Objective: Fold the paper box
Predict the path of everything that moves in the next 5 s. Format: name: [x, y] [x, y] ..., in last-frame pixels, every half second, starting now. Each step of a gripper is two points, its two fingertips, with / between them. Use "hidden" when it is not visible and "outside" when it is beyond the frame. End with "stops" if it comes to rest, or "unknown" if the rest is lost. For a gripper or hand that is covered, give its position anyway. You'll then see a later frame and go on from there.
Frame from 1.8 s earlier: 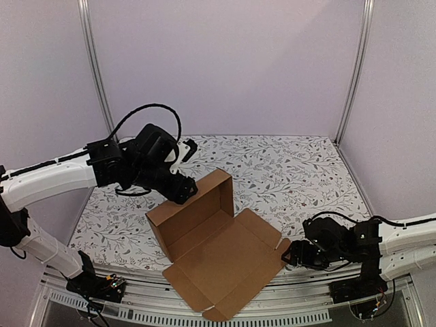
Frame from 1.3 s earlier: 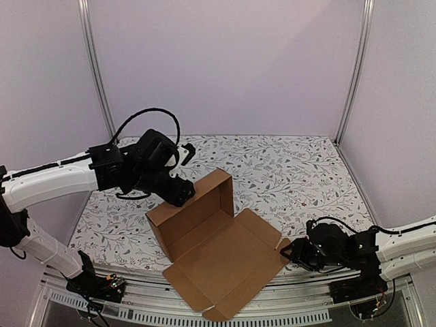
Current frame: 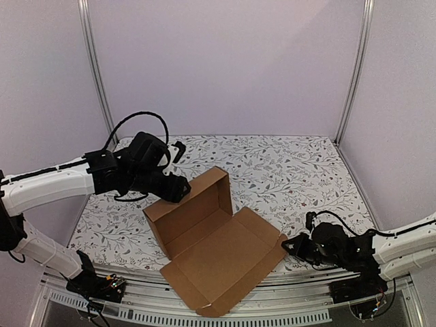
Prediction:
brown cardboard box: [211, 238] [213, 226] [221, 212] [230, 199] [250, 203] [242, 210] [219, 211] [209, 209] stops
robot's left gripper: [171, 182]/[189, 189] [162, 177]/[181, 185] [151, 175]/[170, 181] [151, 178]/[170, 184] [155, 180]/[173, 186] [168, 176]/[186, 182] [172, 182]/[190, 188] [171, 192]/[190, 199] [170, 199]/[183, 203] [173, 204]/[174, 205] [174, 207]/[174, 207]
robot's right gripper: [283, 244]/[283, 244] [283, 200]/[283, 200] [282, 173]/[282, 173] [286, 155]/[287, 155] [298, 145]/[299, 145] [291, 145]/[291, 145] [262, 144]/[262, 144] [252, 142]/[252, 142] [251, 143]/[251, 143] [249, 143]/[249, 139] [244, 133]/[247, 110]

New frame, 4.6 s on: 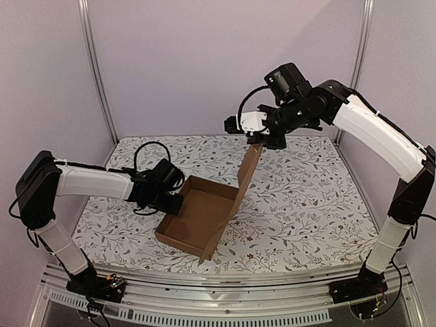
brown cardboard box: [207, 209] [208, 206] [221, 202] [236, 204] [234, 206] [226, 210] [221, 213] stops
robot's left gripper: [174, 205]/[174, 205] [174, 207]/[174, 207] [181, 212]/[181, 212] [190, 229]/[195, 226] [193, 234]/[202, 228] [195, 231]/[211, 224] [176, 222]/[198, 218] [164, 209]/[186, 212] [134, 196]/[156, 196] [160, 192]/[168, 188] [183, 182]/[184, 182]
robot's right gripper: [249, 143]/[248, 137] [245, 128]/[250, 105] [266, 129]/[282, 111] [270, 137]/[281, 129] [252, 158]/[258, 154] [230, 179]/[236, 174] [225, 190]/[230, 185] [237, 198]/[245, 191] [264, 237]/[272, 231] [272, 253]/[277, 251] [266, 251]/[267, 251]

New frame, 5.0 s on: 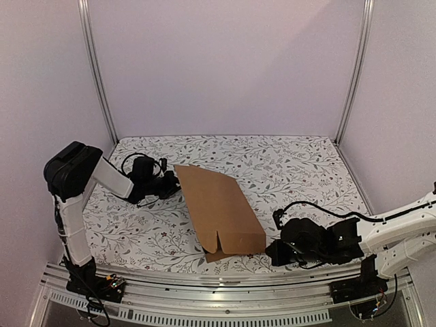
robot's left gripper: [184, 183]/[184, 183] [189, 190]/[189, 189] [184, 196]/[184, 196] [180, 200]/[180, 199] [181, 216]/[181, 216] [177, 234]/[177, 234] [146, 208]/[155, 203] [127, 212]/[145, 211] [116, 192]/[137, 190] [120, 195]/[141, 193] [124, 195]/[145, 194]
robot's right gripper: [266, 251]/[266, 251] [262, 252]/[263, 252] [260, 243]/[260, 243] [267, 230]/[267, 230] [274, 213]/[275, 213] [283, 201]/[287, 201] [294, 194]/[303, 194] [298, 195]/[308, 188] [287, 221]/[298, 206] [279, 224]/[288, 210] [280, 218]/[283, 212]

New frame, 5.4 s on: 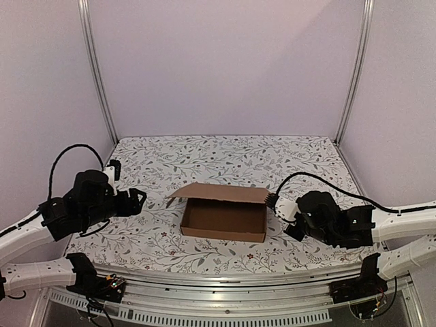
brown cardboard box: [223, 212] [226, 216] [232, 216] [227, 214] [227, 213] stops
robot's left gripper: [126, 196]/[146, 195] [134, 198]/[154, 199] [134, 188]/[150, 190] [150, 198]/[163, 201] [154, 187]/[167, 195] [165, 188]/[173, 197] [169, 188]/[173, 193] [169, 189]/[170, 189] stops
robot's right gripper: [281, 210]/[281, 210] [284, 200]/[284, 200] [290, 191]/[290, 191] [287, 194]/[287, 194] [288, 197]/[288, 197] [287, 197]/[287, 197] [286, 198]/[287, 197] [285, 196]/[285, 196] [280, 200]/[293, 187] [287, 197]/[295, 188] [279, 194]/[283, 187]

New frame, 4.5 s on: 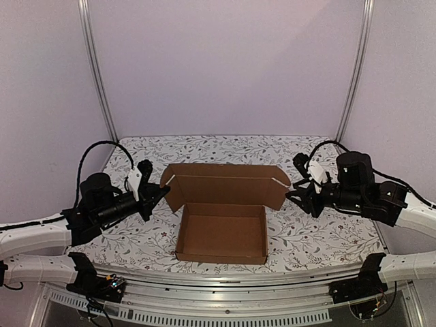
brown cardboard box: [223, 213] [223, 213] [223, 211] [223, 210] [226, 208] [228, 206] [230, 205] [232, 206] [235, 206] [236, 209] [238, 210]
robot's left gripper: [169, 188]/[169, 188] [169, 187]/[170, 188] [170, 187]/[170, 187] [172, 182]/[172, 182] [177, 181]/[177, 181] [180, 177]/[180, 178] [182, 177]/[183, 177] [188, 175]/[188, 176] [193, 182]/[193, 182] [193, 202]/[193, 202] [192, 205]/[192, 206]
robot's right gripper: [286, 195]/[293, 187] [280, 194]/[283, 188] [282, 194]/[284, 191] [282, 191]/[282, 191] [279, 190]/[280, 189] [275, 182]/[276, 182] [270, 181]/[270, 181] [273, 187]/[273, 187] [277, 190]/[277, 190] [278, 206]/[278, 206] [276, 209]/[285, 206]

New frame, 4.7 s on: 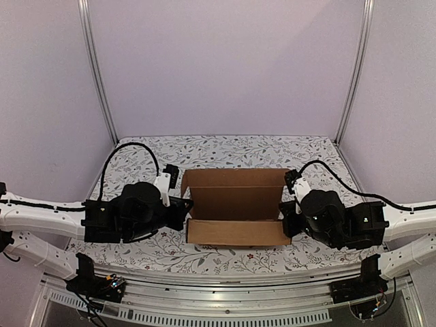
brown cardboard box: [237, 210] [238, 211] [238, 211] [238, 210] [236, 210] [237, 213] [236, 215] [235, 216] [235, 216] stops
robot's left gripper: [192, 204]/[193, 204] [193, 207]/[193, 207] [192, 207]/[192, 207] [190, 206]/[190, 206] [189, 207]/[190, 207] [190, 217]/[190, 217] [207, 236]/[208, 236] [208, 238]/[208, 238] [209, 238]/[209, 238] [209, 240]/[212, 242] [207, 247]/[221, 259]
robot's right gripper: [278, 207]/[279, 207] [279, 209]/[289, 204] [293, 199]/[304, 193] [278, 217]/[279, 215] [251, 236]/[251, 236] [248, 231]/[248, 231] [246, 237]/[246, 237] [269, 226]/[269, 226] [252, 173]/[252, 173] [234, 190]/[234, 190] [233, 199]/[233, 199]

